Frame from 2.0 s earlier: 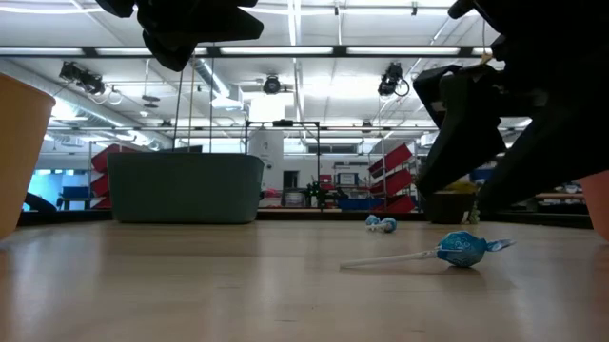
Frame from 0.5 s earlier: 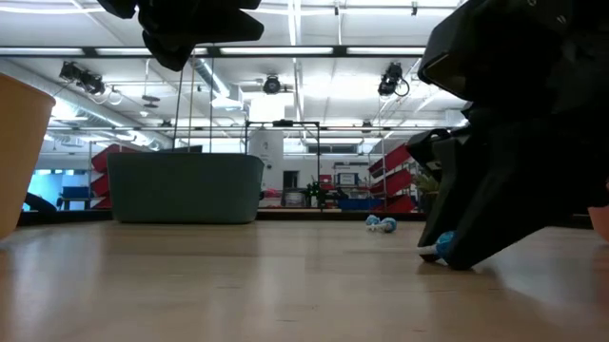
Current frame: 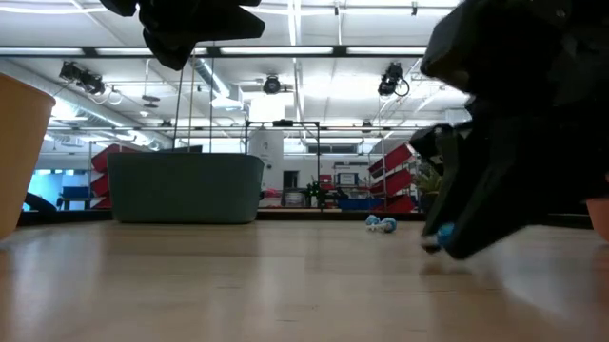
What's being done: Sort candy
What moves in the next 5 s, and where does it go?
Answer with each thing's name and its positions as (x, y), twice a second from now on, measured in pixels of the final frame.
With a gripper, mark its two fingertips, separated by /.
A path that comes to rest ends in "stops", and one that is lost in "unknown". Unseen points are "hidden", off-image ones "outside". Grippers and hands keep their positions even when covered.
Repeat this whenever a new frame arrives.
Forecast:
blue-wrapped lollipop: (447, 237) (390, 85) (362, 42) (355, 40) (355, 41) (354, 40) (339, 18) (278, 23) (205, 72) (189, 110) (184, 139)
robot's left gripper: (261, 26)/outside (260, 25)/outside (284, 32)/(286, 4) (294, 27)/(298, 0) (298, 32)/(302, 9) (299, 18)/(300, 17) outside outside (186, 49)/(186, 49) (177, 91)/(177, 91) (170, 134)/(170, 134)
robot's right gripper: (448, 253)/(432, 248) (388, 98)/(382, 102) (343, 38)/(340, 46) (338, 41)/(335, 48) (338, 41)/(335, 48) (337, 40)/(334, 48) (363, 27)/(357, 47) (406, 2)/(400, 23) (400, 20)/(397, 36) (396, 24)/(394, 40) (397, 28)/(395, 43)

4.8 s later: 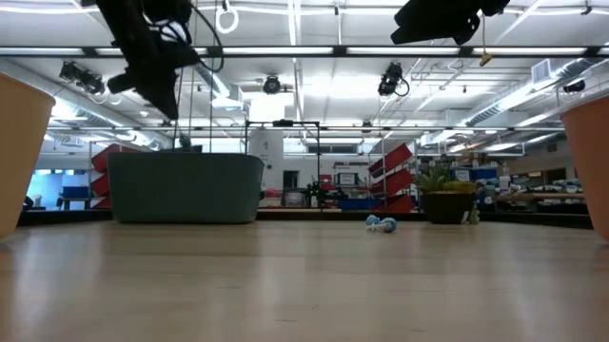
robot's left gripper: (176, 118)/(176, 118) (156, 152)/(156, 152) (148, 165)/(148, 165) (148, 165)/(150, 165) (143, 165)/(150, 165) (157, 159)/(165, 157) (225, 96)/(231, 87) (274, 21)/(277, 10) outside outside outside
robot's right gripper: (396, 26)/(394, 41) (397, 29)/(395, 43) (398, 29)/(396, 44) (396, 30)/(395, 45) (386, 44)/(388, 56) (377, 63)/(381, 71) (374, 85)/(379, 90) (364, 156)/(374, 159) (374, 207)/(384, 208) (387, 224)/(393, 223) (399, 227)/(395, 222)

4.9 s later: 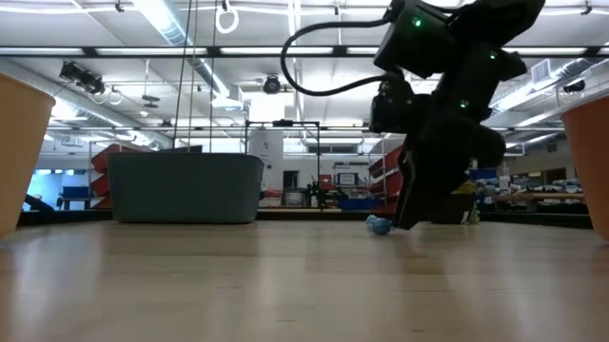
blue-wrapped lollipop: (383, 226) (381, 226) (379, 226) (378, 226) (376, 226) (375, 225) (370, 205) (349, 51) hidden hidden hidden
robot's right gripper: (402, 228)/(397, 226) (387, 219)/(383, 212) (393, 222)/(396, 219) (377, 213)/(389, 218) (376, 236)/(389, 239) (387, 241)/(391, 241) (393, 232)/(393, 232) (355, 57)/(355, 57) (345, 11)/(345, 11) outside outside

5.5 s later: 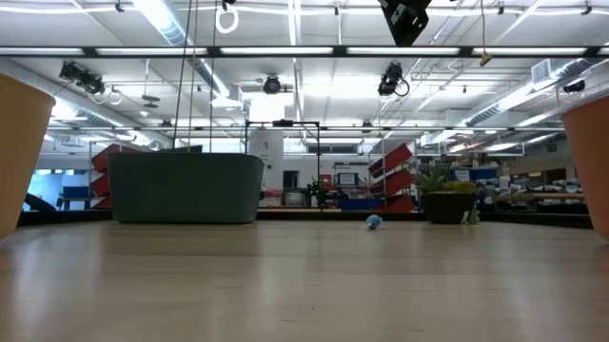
blue-wrapped lollipop: hidden hidden (362, 2) (353, 0) hidden (230, 13) (202, 51) (175, 89) (153, 111) (157, 122) (154, 139)
robot's left gripper: outside outside outside outside outside (220, 11)/(223, 4) (189, 52)/(193, 49) (170, 79)/(175, 78) (151, 100)/(156, 101) (153, 116)/(158, 117) (144, 139)/(149, 140)
robot's right gripper: outside outside outside outside outside/(384, 5) outside/(382, 9) outside/(377, 16) outside/(376, 16) (377, 2)/(374, 20) stops

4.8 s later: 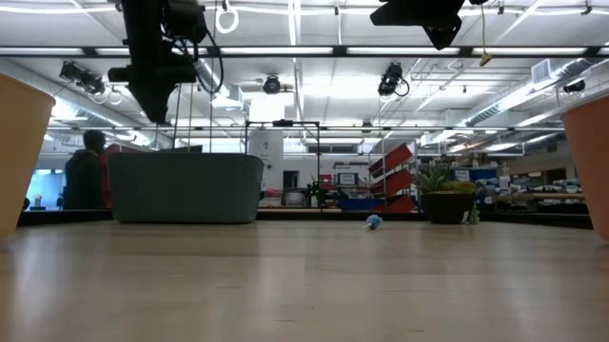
blue-wrapped lollipop: (160, 128) (145, 154) hidden hidden hidden hidden hidden hidden hidden hidden hidden
robot's left gripper: (156, 122)/(161, 123) (149, 153)/(154, 154) (146, 165)/(152, 166) (151, 164)/(157, 166) (150, 164)/(158, 166) (149, 164)/(158, 166) (170, 139)/(180, 139) (228, 95)/(234, 88) (264, 43)/(270, 30) (291, 78)/(301, 67) (314, 121)/(328, 114)
robot's right gripper: (377, 2)/(374, 20) (377, 1)/(374, 20) (377, 1)/(374, 20) (378, 1)/(375, 20) (378, 2)/(375, 20) (379, 6)/(376, 24) (376, 15)/(374, 32) (394, 48)/(391, 61) (437, 18)/(432, 31) outside/(453, 12) outside/(462, 9)

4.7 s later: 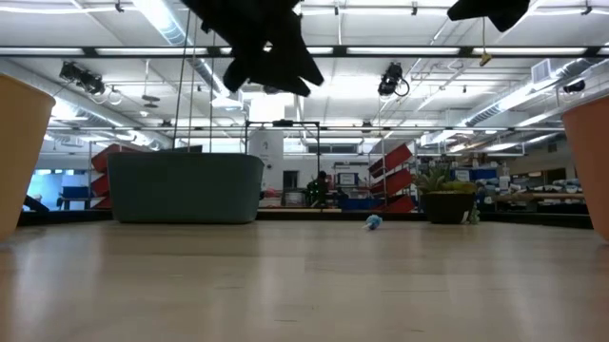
blue-wrapped lollipop: (372, 222) (372, 222) (372, 222) (372, 222) (372, 222) (372, 222) (372, 222) (372, 222) (372, 222) (373, 222) (385, 207)
robot's left gripper: (308, 90)/(320, 80) (324, 139)/(338, 132) (335, 183)/(351, 180) (346, 195)/(362, 193) (351, 208)/(367, 206) (358, 203)/(373, 203) (354, 207)/(374, 205) (352, 221)/(374, 219) (350, 227)/(371, 227) (354, 229)/(355, 229) (370, 223)/(370, 223)
robot's right gripper: outside/(453, 15) outside/(467, 3) outside outside outside outside outside outside stops

